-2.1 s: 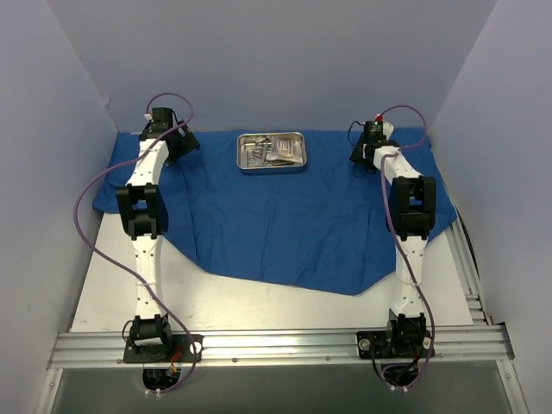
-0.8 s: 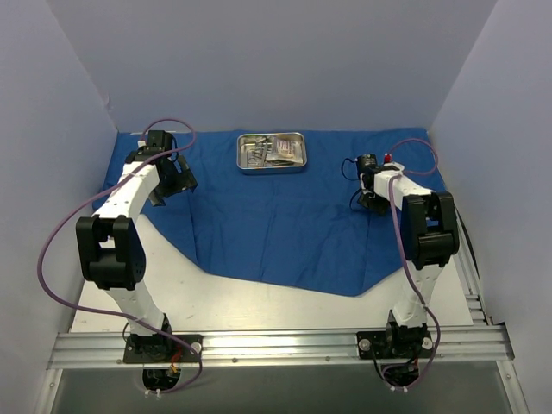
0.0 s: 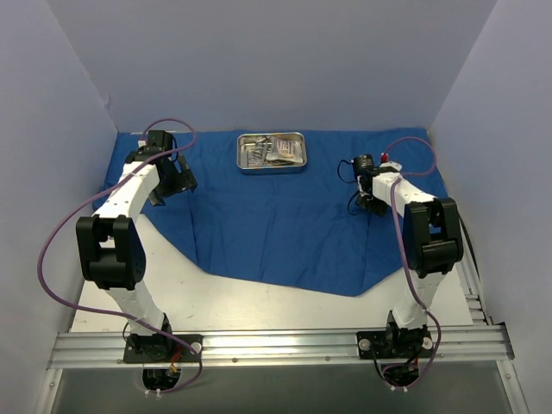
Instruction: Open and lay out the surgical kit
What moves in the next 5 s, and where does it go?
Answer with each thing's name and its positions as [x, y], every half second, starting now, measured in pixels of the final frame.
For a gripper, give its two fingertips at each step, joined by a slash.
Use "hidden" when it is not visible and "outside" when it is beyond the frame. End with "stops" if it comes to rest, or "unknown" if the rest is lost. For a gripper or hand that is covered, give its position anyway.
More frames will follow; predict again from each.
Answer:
left gripper: [194, 189]/[159, 205] [194, 191]/[159, 207] [192, 195]/[157, 210] [188, 195]/[154, 210] [191, 186]/[157, 201] [196, 175]/[164, 189] [199, 161]/[174, 169] [197, 171]/[180, 176] [191, 172]/[180, 177] [184, 171]/[176, 175] [155, 185]/[149, 190]
right gripper: [362, 206]/[380, 215] [367, 212]/[378, 217] [378, 217]/[384, 221] [438, 253]/[443, 256] [416, 239]/[429, 248] [384, 217]/[408, 232] [339, 216]/[371, 227] [326, 218]/[360, 226] [323, 218]/[359, 225] [323, 219]/[359, 225] [326, 221]/[364, 226]

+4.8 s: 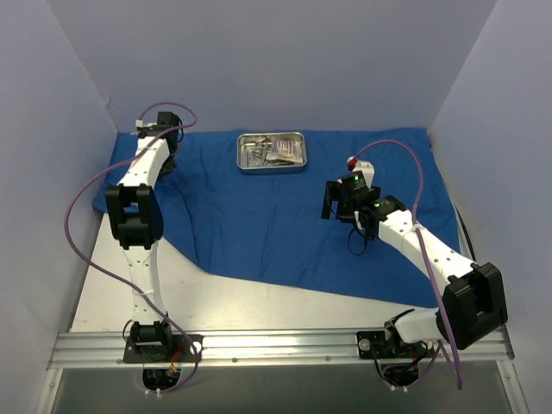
blue surgical drape: [281, 212] [279, 214] [277, 223] [276, 228] stops
left gripper: [172, 169]/[165, 173] [121, 220]/[115, 225] [62, 249]/[76, 263] [55, 259]/[59, 277] [117, 237]/[56, 249] [132, 233]/[64, 246] [136, 232]/[76, 248] [139, 241]/[95, 257] [143, 251]/[109, 267] [145, 262]/[115, 281] [135, 256]/[102, 273]
right gripper: [325, 217]/[362, 224] [328, 228]/[367, 229] [314, 239]/[354, 234] [293, 258]/[330, 246] [268, 280]/[298, 264] [271, 293]/[302, 276] [283, 299]/[317, 286] [325, 261]/[361, 267] [360, 239]/[396, 261] [386, 246]/[416, 274] [348, 231]/[385, 249]

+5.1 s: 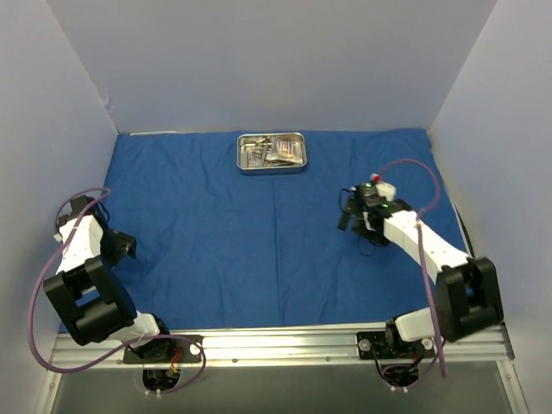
left gripper: [134, 254]/[100, 272] [140, 236]/[113, 262] [139, 238]/[111, 263] [140, 237]/[112, 261] [147, 228]/[119, 251] [156, 212]/[130, 232] [167, 211]/[142, 229] [173, 211]/[147, 229] [171, 212]/[146, 230] [156, 209]/[129, 227] [154, 200]/[126, 218]
right gripper: [341, 229]/[379, 245] [314, 247]/[356, 248] [318, 248]/[359, 253] [333, 245]/[373, 257] [345, 214]/[385, 230] [347, 189]/[384, 206] [358, 196]/[390, 212] [377, 193]/[408, 212] [370, 197]/[402, 213] [310, 232]/[350, 235] [298, 245]/[339, 244]

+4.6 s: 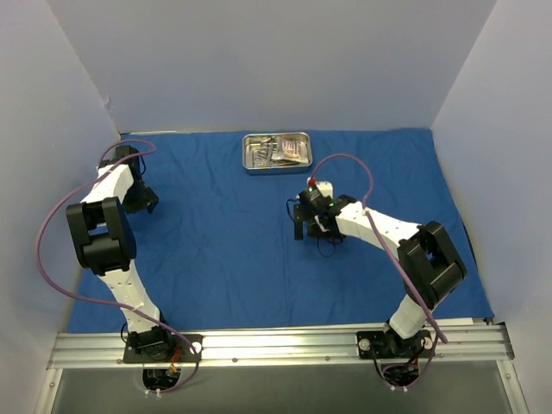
left gripper: [153, 209]/[126, 226] [154, 197]/[126, 216] [155, 186]/[125, 206] [159, 172]/[128, 192] [170, 156]/[139, 174] [168, 162]/[139, 179] [153, 170]/[125, 188] [161, 163]/[131, 178] [209, 140]/[177, 152] [244, 151]/[218, 156] [252, 163]/[238, 165]
right gripper: [298, 239]/[339, 239] [298, 247]/[339, 246] [298, 255]/[340, 252] [298, 261]/[339, 258] [296, 260]/[337, 257] [295, 260]/[336, 257] [294, 259]/[336, 255] [297, 237]/[340, 235] [304, 201]/[353, 201] stops

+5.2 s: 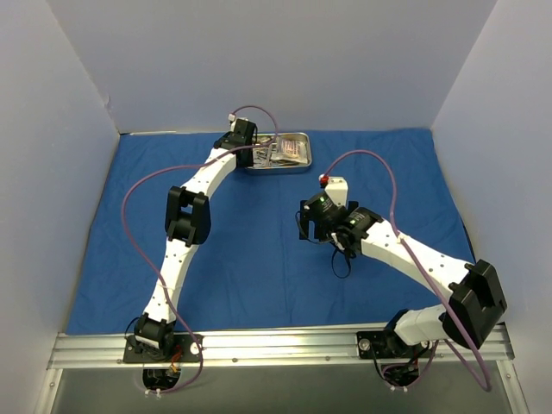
steel instrument tray: [277, 154] [272, 153] [230, 161] [184, 178] [161, 198] [158, 201] stops
small clear packet with beige contents: [292, 150] [286, 149] [240, 153] [189, 165] [161, 184] [157, 188] [156, 189] [156, 189] [156, 189] [154, 187] [151, 185]
left gripper: [250, 164]/[241, 165] [246, 163]/[240, 164] [211, 177]/[205, 178] [176, 199]/[171, 200] [166, 224]/[160, 224] [177, 209]/[162, 211] [173, 174]/[152, 177] [159, 151]/[136, 154] [156, 179]/[137, 182] [154, 179]/[141, 182] [151, 179]/[145, 181]
right gripper: [304, 202]/[353, 203] [301, 203]/[350, 203] [297, 206]/[345, 204] [296, 211]/[343, 207] [302, 215]/[349, 212] [304, 217]/[352, 213] [300, 219]/[347, 212] [290, 218]/[336, 209] [281, 215]/[326, 206] [276, 213]/[321, 204] [271, 212]/[316, 201]

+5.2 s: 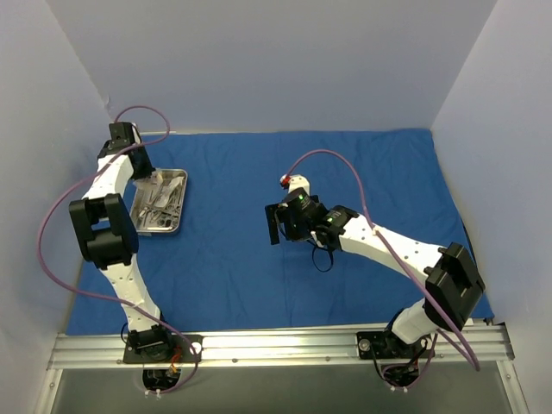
small clear packet with beige contents: [149, 181] [186, 177] [215, 179] [217, 183] [226, 183] [271, 175] [342, 163] [369, 166] [371, 169] stops
left gripper: [150, 175]/[145, 177] [184, 175]/[180, 177] [211, 178]/[208, 180] [213, 182]/[209, 184] [217, 187]/[211, 185] [221, 184]/[207, 180] [215, 168]/[197, 172] [214, 175]/[195, 177] [218, 176]/[199, 177] stops
right gripper: [268, 207]/[314, 197] [245, 189]/[266, 194] [231, 182]/[241, 191] [224, 180]/[234, 187] [231, 179]/[236, 185] [277, 167]/[279, 171] [348, 154]/[351, 157] [374, 155]/[376, 158] [378, 162]/[384, 164] [378, 165]/[389, 169] [372, 166]/[387, 172]

